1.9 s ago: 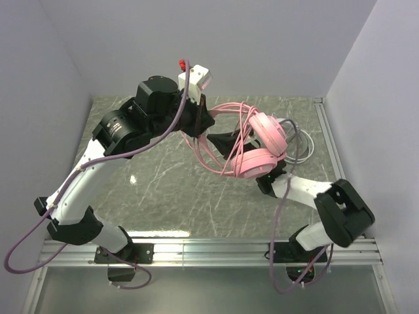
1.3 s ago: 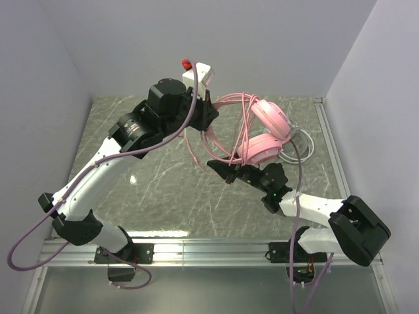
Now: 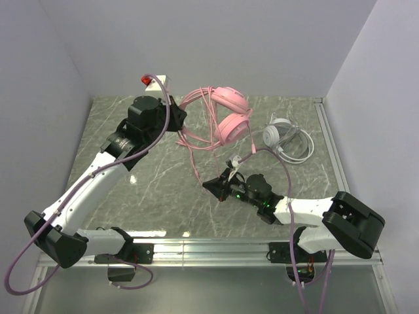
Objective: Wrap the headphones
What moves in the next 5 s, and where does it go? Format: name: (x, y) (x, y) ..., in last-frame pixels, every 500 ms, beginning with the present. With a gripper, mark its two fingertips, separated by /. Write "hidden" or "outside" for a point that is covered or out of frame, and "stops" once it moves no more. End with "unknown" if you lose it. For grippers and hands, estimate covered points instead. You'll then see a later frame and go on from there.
pink headphones with cable: (218, 118) (215, 118) (208, 118) (206, 124) (205, 124) (204, 123) (205, 124) (204, 126) (205, 128) (210, 148) (211, 169)
left gripper: (187, 114)/(183, 119) (183, 114)/(179, 119) (176, 116)/(174, 120) (175, 122)/(174, 127) (175, 122)/(174, 127) (175, 121)/(174, 126) (175, 122)/(174, 127) (176, 123)/(175, 128) (179, 124)/(178, 129) (186, 136)/(183, 140) (191, 148)/(187, 152)
right gripper: (202, 183)/(203, 186) (207, 183)/(208, 186) (208, 190)/(209, 192) (208, 196)/(209, 198) (207, 195)/(208, 197) (206, 192)/(207, 194) (208, 190)/(209, 192) (213, 185)/(213, 188) (220, 176)/(220, 179) (231, 162)/(231, 165) (241, 152)/(241, 154)

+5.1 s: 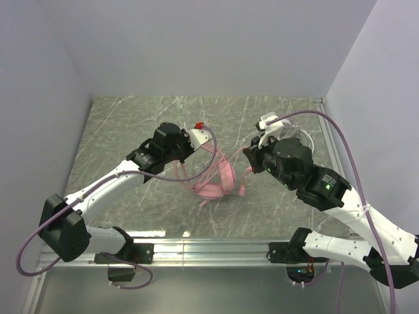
pink headphones with cable: (211, 175) (215, 183) (219, 182) (225, 178) (227, 173) (228, 172) (229, 170) (229, 169) (229, 168) (228, 164) (228, 160)
left gripper: (192, 152)/(188, 156) (199, 154)/(194, 158) (206, 152)/(201, 156) (211, 149)/(207, 153) (213, 146)/(209, 150) (213, 145)/(209, 149) (213, 145)/(209, 148) (213, 144)/(209, 148) (212, 144)/(209, 147) (211, 141)/(207, 145) (208, 139)/(204, 143)
right gripper: (244, 149)/(244, 152) (252, 147)/(251, 150) (245, 150)/(244, 153) (242, 153)/(242, 156) (241, 153)/(241, 156) (236, 156)/(235, 158) (231, 158)/(230, 161) (227, 163)/(227, 165) (224, 166)/(224, 168) (222, 171)/(222, 174) (219, 179)/(219, 182)

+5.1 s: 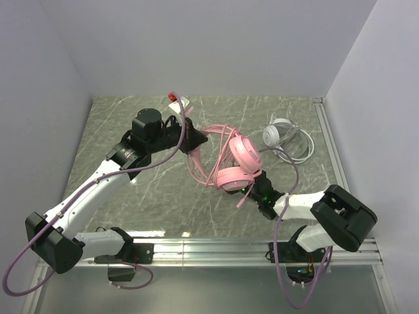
pink headphones with cable: (228, 159) (225, 139) (221, 133) (212, 129) (205, 125) (204, 120) (201, 113) (203, 111) (209, 118) (213, 121) (216, 124)
left gripper: (208, 138)/(204, 142) (196, 133)/(193, 138) (190, 134)/(187, 138) (181, 136)/(180, 141) (175, 136)/(175, 141) (175, 134)/(176, 139) (175, 131)/(176, 137) (177, 131)/(178, 136) (180, 132)/(181, 137) (183, 133)/(184, 138) (187, 134)/(187, 139)
right gripper: (218, 181)/(218, 184) (208, 186)/(208, 189) (202, 190)/(202, 192) (198, 188)/(199, 190) (194, 183)/(195, 185) (192, 175)/(193, 177) (197, 156)/(197, 158) (195, 143)/(196, 146) (198, 138)/(198, 141) (203, 141)/(203, 143) (207, 143)/(207, 146)

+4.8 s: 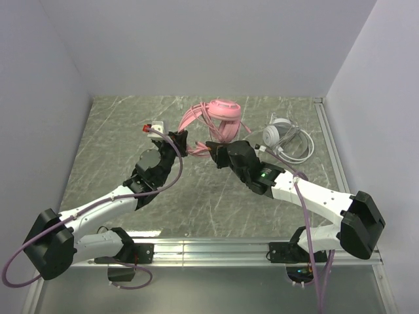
pink headphones with cable: (215, 123) (220, 129) (227, 138) (228, 140) (229, 142) (229, 142) (228, 143) (227, 142) (227, 143) stops
left gripper: (186, 133)/(187, 139) (192, 137)/(192, 142) (201, 143)/(201, 148) (202, 145)/(202, 150) stops
right gripper: (206, 142)/(206, 145) (211, 142)/(211, 150) (217, 139)/(218, 156) (218, 142)/(219, 157) (220, 145)/(219, 158) (220, 145)/(219, 158) (217, 144)/(220, 162) (216, 147)/(222, 165) (220, 152)/(229, 165) (227, 146)/(235, 159) (233, 146)/(239, 158)

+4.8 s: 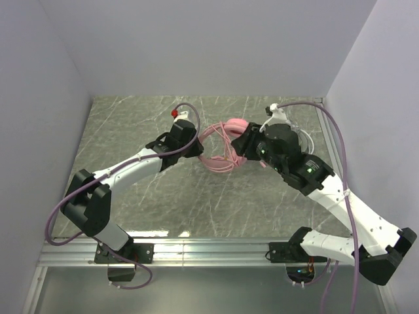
right gripper: (232, 143)/(238, 155) (234, 150)/(241, 162) (226, 157)/(237, 167) (220, 161)/(233, 171) (217, 164)/(231, 173) (217, 166)/(228, 174) (219, 165)/(224, 169) (219, 164)/(223, 167) (219, 160)/(223, 163) (217, 152)/(221, 155) (217, 158)/(220, 160)

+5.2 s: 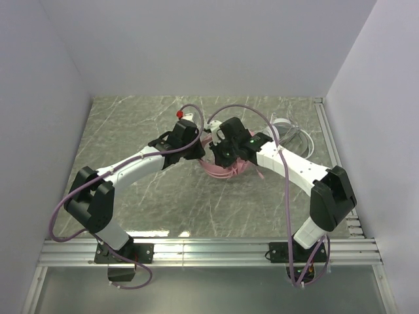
pink headphones with cable: (227, 152) (225, 157) (224, 161) (224, 163) (227, 162) (230, 158) stops
left gripper: (204, 152)/(202, 156) (203, 155)/(200, 160) (201, 158)/(199, 163) (202, 159)/(199, 163) (205, 158)/(202, 163) (207, 156)/(205, 160) (209, 156)/(206, 161) (211, 155)/(208, 159) (207, 119)/(217, 141) (175, 114)/(192, 136) (130, 135)/(162, 144)
right gripper: (217, 163)/(220, 166) (217, 169)/(221, 171) (218, 175)/(221, 176) (216, 175)/(222, 178) (214, 170)/(224, 177) (216, 156)/(222, 167) (226, 147)/(231, 159) (238, 153)/(245, 166) (242, 154)/(250, 168) (251, 152)/(257, 168) (272, 152)/(276, 175)

